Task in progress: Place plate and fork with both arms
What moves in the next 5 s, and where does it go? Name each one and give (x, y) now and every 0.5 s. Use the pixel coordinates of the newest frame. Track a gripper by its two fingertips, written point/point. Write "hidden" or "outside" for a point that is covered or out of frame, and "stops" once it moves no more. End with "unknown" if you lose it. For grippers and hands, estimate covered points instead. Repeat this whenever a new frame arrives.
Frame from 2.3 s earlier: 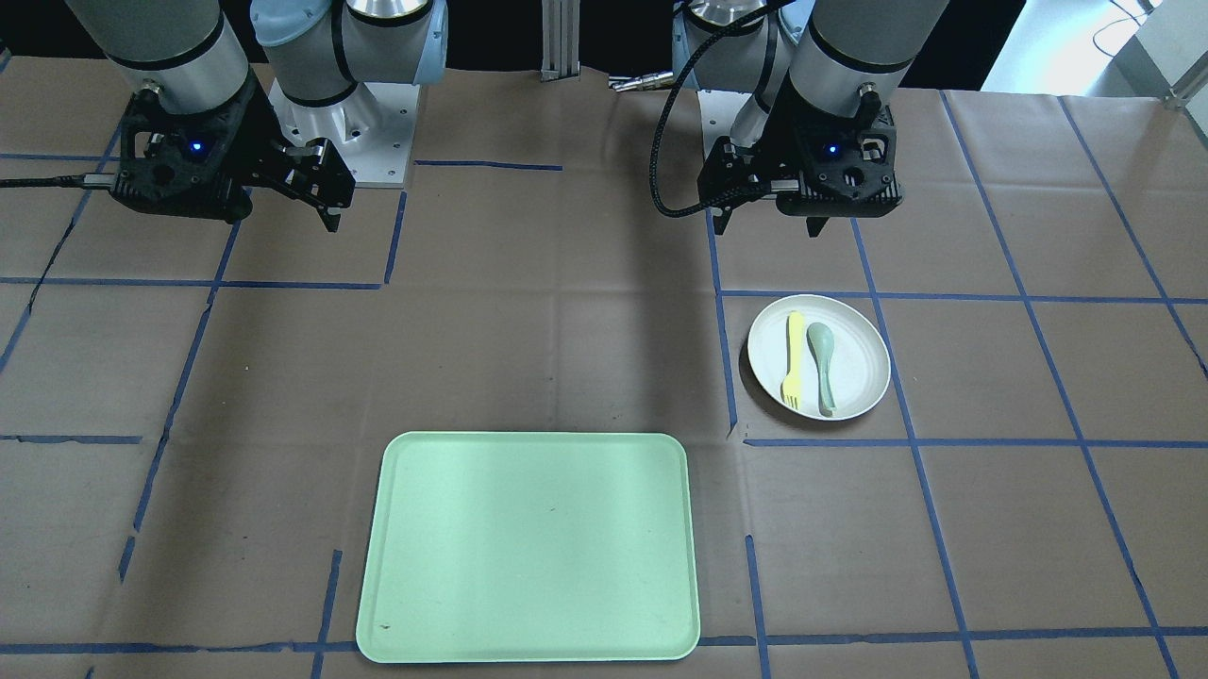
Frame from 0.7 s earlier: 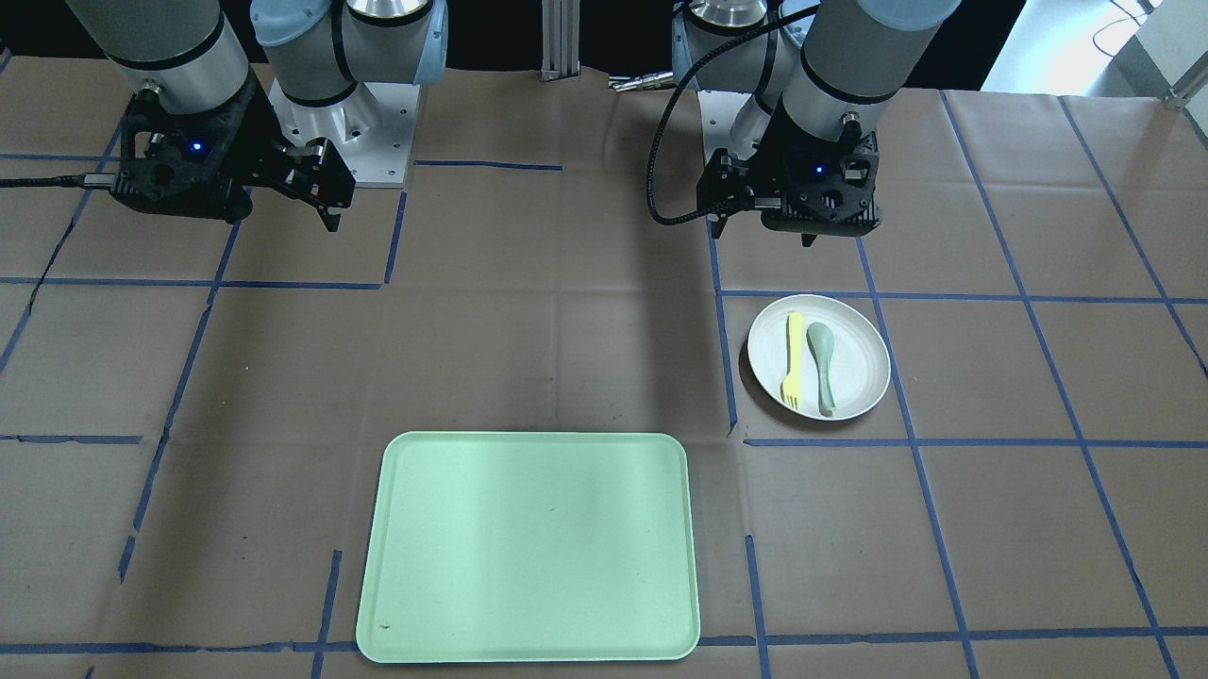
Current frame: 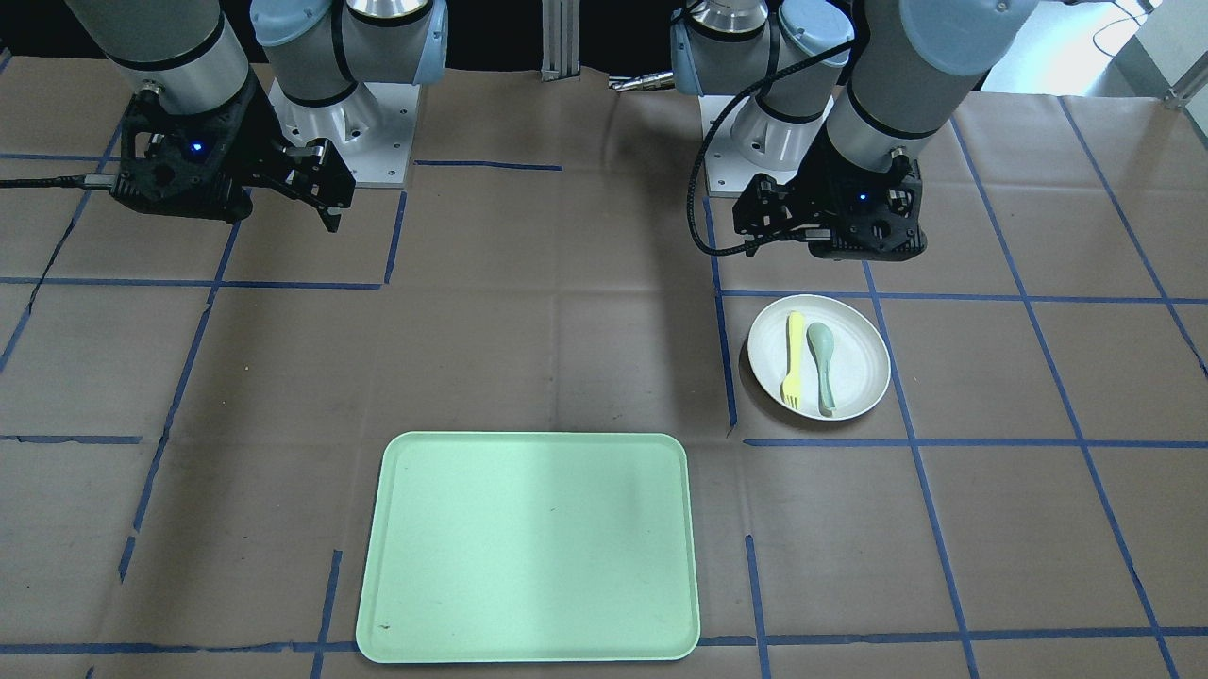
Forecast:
robot's left gripper: (849, 260)/(771, 258) (915, 311)/(841, 306) (912, 328)/(850, 319) (924, 351)/(872, 337) (918, 343)/(877, 331) (899, 340)/(861, 334) (895, 346)/(857, 341) (888, 348)/(856, 345) (889, 353)/(861, 352) (876, 355)/(867, 355) (873, 356)/(869, 355)

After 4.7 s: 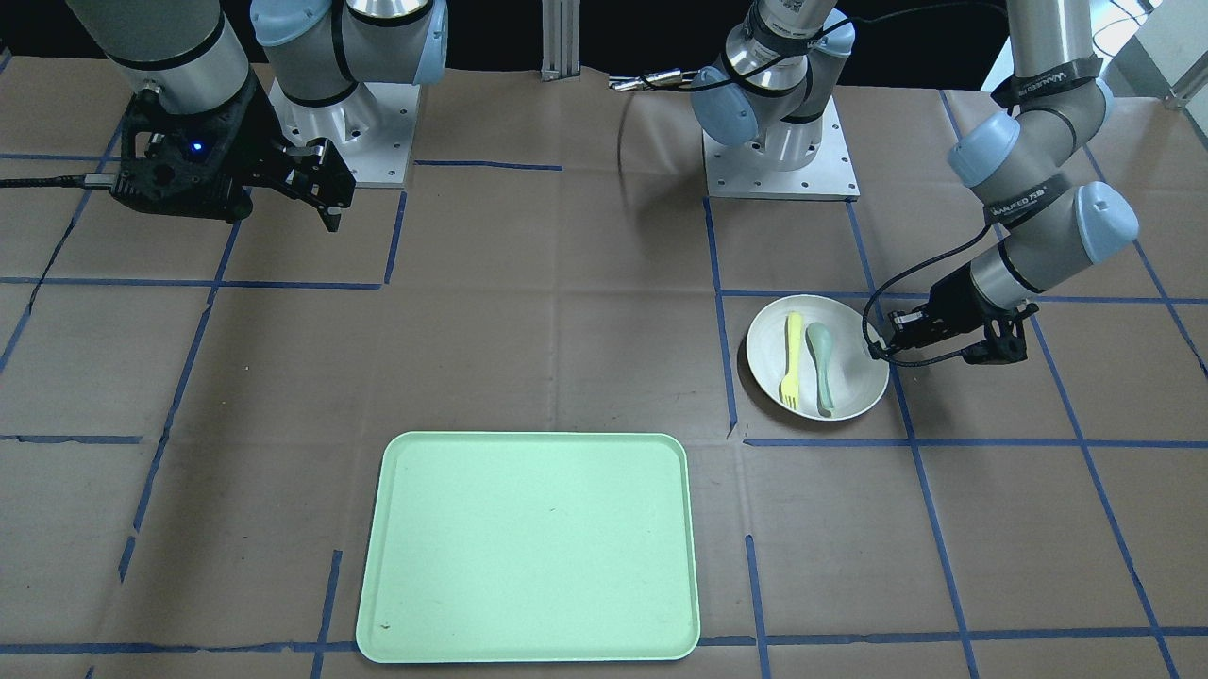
white round plate: (817, 356) (818, 363) (804, 375) (752, 399) (687, 442) (614, 497) (560, 539) (545, 556) stops
yellow plastic fork: (791, 360) (793, 368) (779, 380) (726, 404) (661, 445) (589, 498) (536, 539) (522, 556) stops
grey-green spoon: (821, 366) (822, 373) (808, 384) (757, 407) (693, 450) (621, 505) (568, 548) (557, 564) stops
robot's left gripper: (873, 355)/(869, 355) (872, 357)/(871, 357) (859, 369)/(857, 368) (828, 387)/(826, 387) (752, 434)/(749, 433) (663, 505)/(661, 505) (630, 553)/(627, 553) (625, 556)/(619, 555) (642, 545)/(609, 541) (723, 433)/(644, 424) (796, 262)/(707, 252)

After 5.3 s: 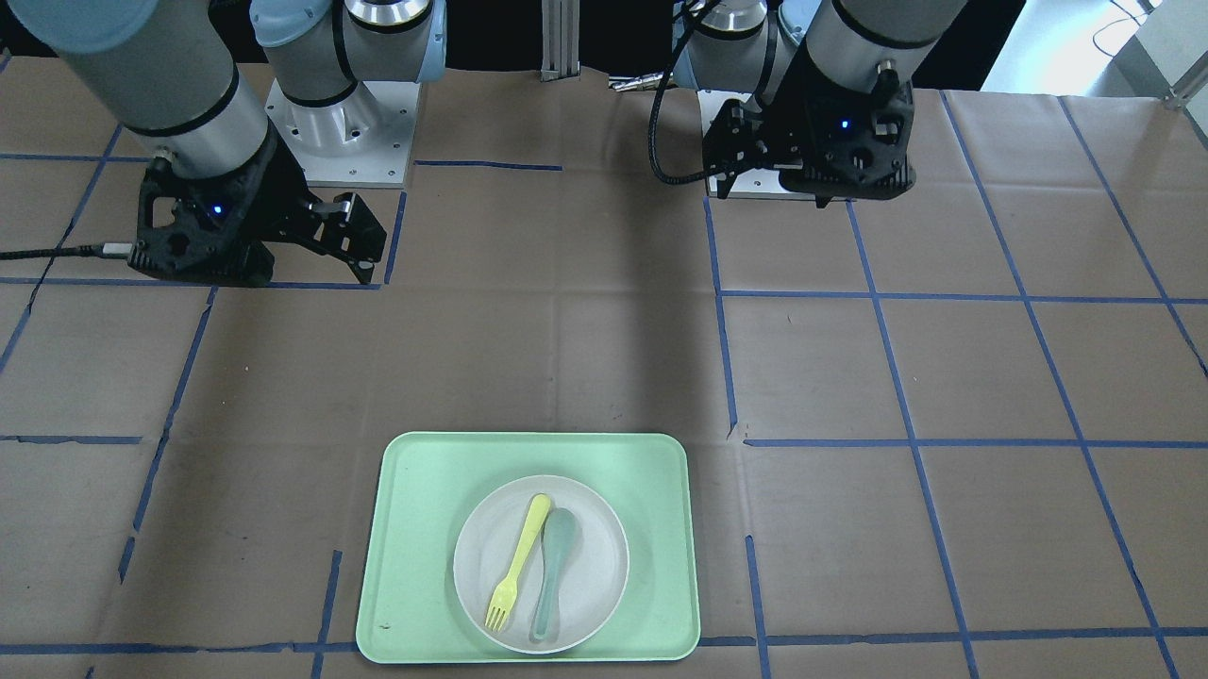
robot's left gripper: (814, 201)/(725, 192) (838, 146)/(747, 139) (834, 182)/(745, 175) (828, 200)/(741, 194) stops
robot's right gripper: (362, 267)/(269, 261) (456, 371)/(363, 360) (520, 459)/(436, 446) (546, 518)/(468, 501) (536, 550)/(475, 536) (533, 553)/(486, 542) (541, 555)/(504, 547) (541, 556)/(507, 549) stops

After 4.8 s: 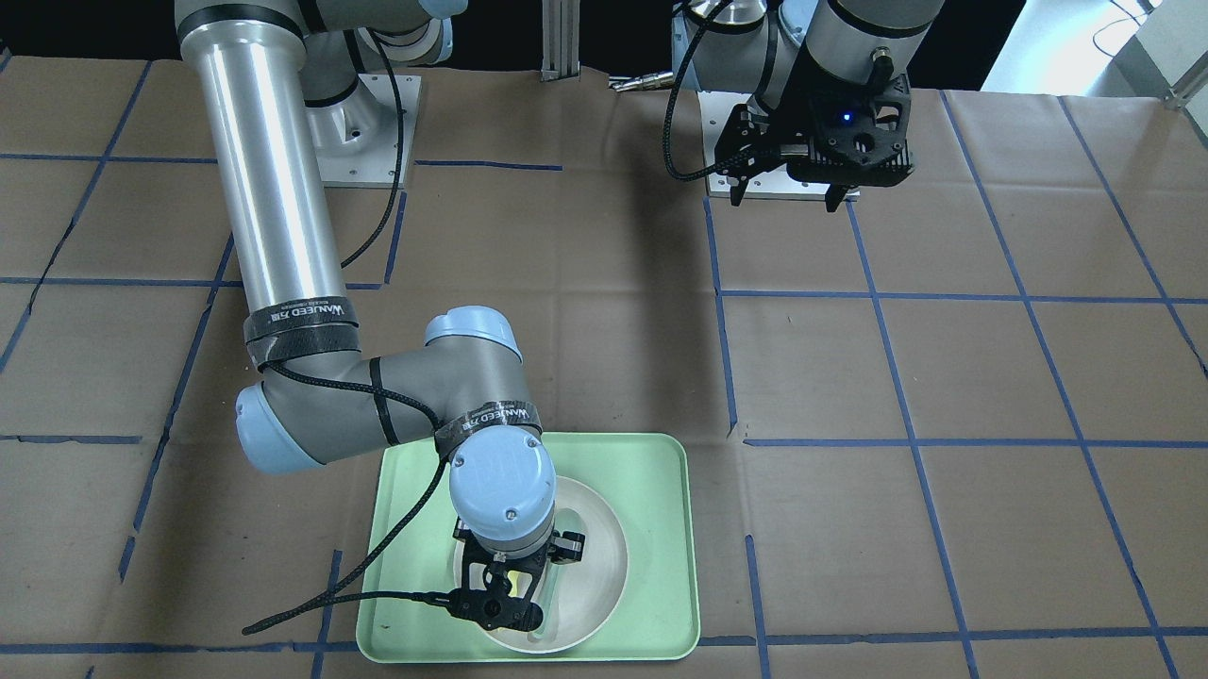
yellow plastic fork: (517, 562) (518, 563) (517, 562) (510, 557) (477, 548) (426, 536) (404, 535) stops
robot's right gripper: (538, 555)/(510, 550) (531, 554)/(518, 552) (534, 558)/(521, 555) (535, 552)/(521, 549) (498, 546)/(484, 543) (431, 533)/(416, 532) (418, 532)/(404, 530) (420, 535)/(406, 533) (433, 535)/(378, 530) (416, 486)/(334, 479) (343, 362)/(249, 357)

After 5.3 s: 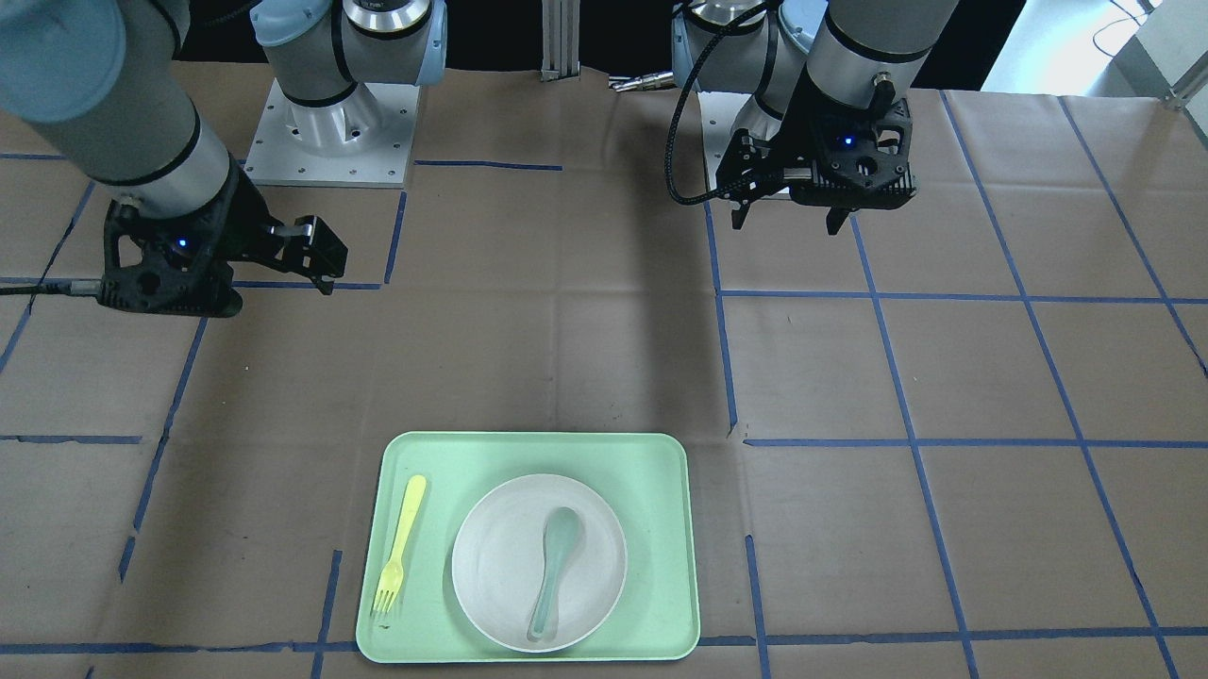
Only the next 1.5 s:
robot's right gripper: (328, 299)/(233, 294) (313, 214)/(222, 207) (327, 201)/(238, 194) (330, 212)/(239, 206)

